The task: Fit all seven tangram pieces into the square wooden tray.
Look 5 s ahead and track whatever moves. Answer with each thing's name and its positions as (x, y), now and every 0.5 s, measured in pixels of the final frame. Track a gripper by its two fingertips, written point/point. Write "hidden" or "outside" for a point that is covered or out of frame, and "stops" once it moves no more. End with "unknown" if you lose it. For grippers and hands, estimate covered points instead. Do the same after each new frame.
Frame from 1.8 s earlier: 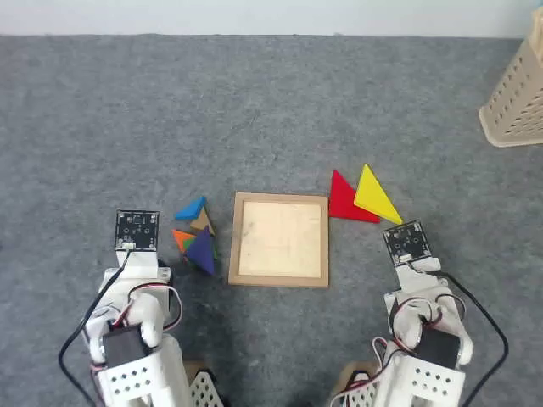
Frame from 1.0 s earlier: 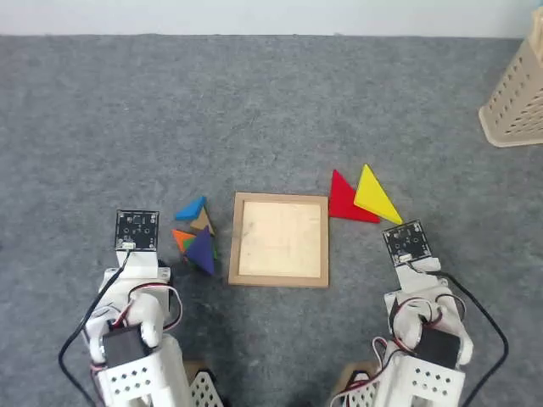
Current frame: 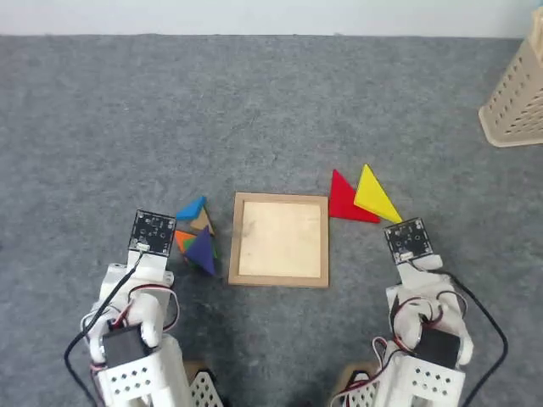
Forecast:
yellow large triangle: (374, 197) (374, 197) hidden hidden (377, 194) (391, 197) (385, 200) (308, 204) hidden (287, 210) (286, 220)
red large triangle: (348, 202) (348, 202) (348, 202) (348, 202) (351, 195) stops
right gripper: (409, 283)/(417, 281) (401, 259)/(411, 255) (361, 210)/(378, 203) (347, 203)/(375, 188) (356, 197)/(383, 184) (377, 192)/(396, 184) (378, 191)/(390, 187) (305, 209)/(313, 200) (286, 215)/(292, 205) (283, 210)/(288, 200) (276, 211)/(285, 197)

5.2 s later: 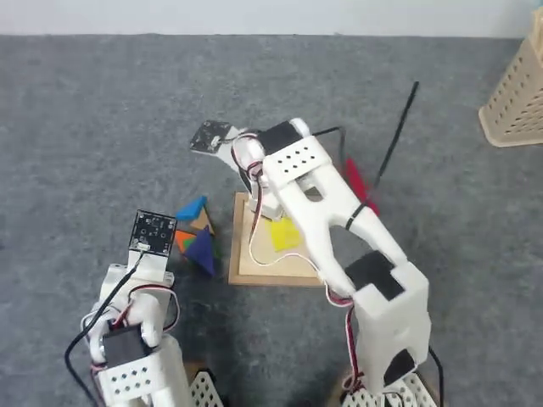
yellow large triangle: (286, 227) (286, 231) (286, 231) (283, 218) stops
red large triangle: (354, 192) (354, 192) (354, 192) (354, 192) hidden (354, 192) (356, 190) (362, 189) (371, 196) (372, 201) (373, 205)
right gripper: (272, 213)/(283, 195) (285, 203)/(296, 188) (299, 227)/(307, 219) (296, 219)/(303, 213) (301, 206)/(308, 200) (336, 187)/(352, 180) (340, 191)/(366, 182) (345, 191)/(370, 183) (353, 191)/(375, 184) (356, 201)/(379, 194) (358, 201)/(382, 193)

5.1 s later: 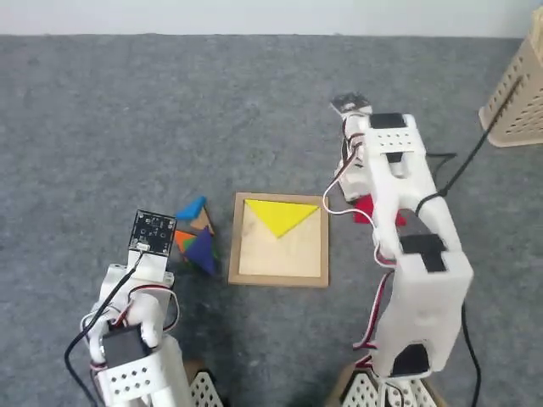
red large triangle: (373, 206) (372, 207) (369, 211) (350, 216) (306, 224) (262, 232) (258, 235) (263, 237) (266, 237) stops
right gripper: (358, 201)/(383, 192) (356, 220)/(382, 203) (356, 222)/(378, 206) (341, 222)/(356, 212) (298, 227)/(313, 220) (255, 233)/(269, 228) (251, 234)/(264, 230) (255, 233)/(269, 230) (257, 229)/(275, 225) (269, 219)/(290, 214) (276, 227)/(295, 221)

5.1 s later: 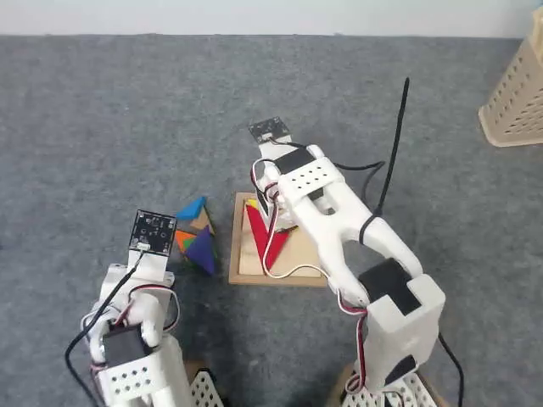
red large triangle: (268, 235) (265, 237) (265, 236) (265, 236) (265, 236) (265, 236) (265, 235) (265, 235) hidden (254, 231) (254, 235)
right gripper: (277, 229)/(295, 224) (263, 231)/(277, 226) (269, 224)/(281, 220) (279, 222)/(289, 218) (280, 235)/(289, 231) (271, 249)/(279, 243) (274, 258)/(282, 252) (264, 259)/(272, 253) (256, 246)/(264, 241) (261, 224)/(269, 218) (257, 231)/(265, 226)

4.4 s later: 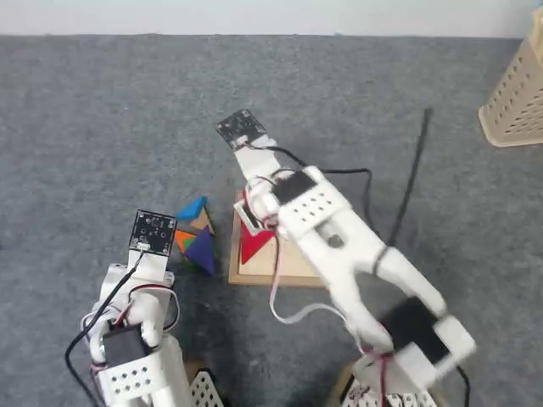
yellow large triangle: hidden hidden hidden (282, 215) (282, 215) (288, 206) (293, 196) stops
red large triangle: (255, 230) (254, 234) (254, 238) (254, 238) (254, 238) (260, 229) (267, 219) stops
square wooden tray: (279, 239) (279, 239) (279, 239) (279, 239) (279, 239) (286, 229) (293, 219) stops
dark blue medium triangle: (202, 251) (202, 251) (202, 251) (202, 251) (202, 251) (202, 251) (202, 251) (202, 251) (202, 251) (203, 256) (209, 277)
left gripper: (150, 277)/(142, 276) (150, 277)/(142, 276) (150, 277)/(142, 276) (150, 277)/(142, 276) (150, 277)/(142, 276) (141, 274)/(133, 273) (132, 271)/(124, 270) (117, 254)/(109, 252) (191, 246)/(165, 236) (219, 250)/(187, 242) (230, 261)/(195, 251)
right gripper: (261, 222)/(270, 217) (258, 230)/(266, 224) (254, 237)/(262, 231) (316, 215)/(325, 212) (316, 242)/(333, 237) (325, 224)/(341, 221) (334, 207)/(350, 205) (360, 223)/(375, 220) (387, 280)/(400, 276) (391, 295)/(404, 291) (391, 295)/(404, 291)

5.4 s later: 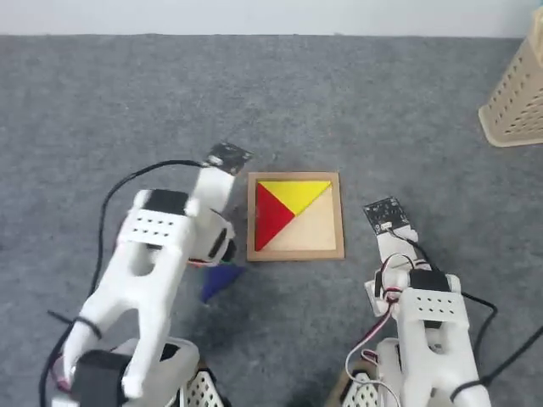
green square: (215, 253) (215, 253) hidden hidden hidden hidden (217, 252) (223, 248) stops
orange parallelogram: (189, 249) (189, 249) hidden hidden hidden hidden (189, 250) (188, 253) (183, 254) (169, 228) hidden
left gripper: (229, 258)/(193, 246) (216, 243)/(181, 235) (223, 273)/(191, 256) (227, 285)/(197, 265) (223, 276)/(191, 259) (210, 258)/(178, 248) (199, 245)/(166, 241) (200, 248)/(171, 244) (193, 248)/(173, 244) (178, 225)/(159, 220) (270, 226)/(254, 215)

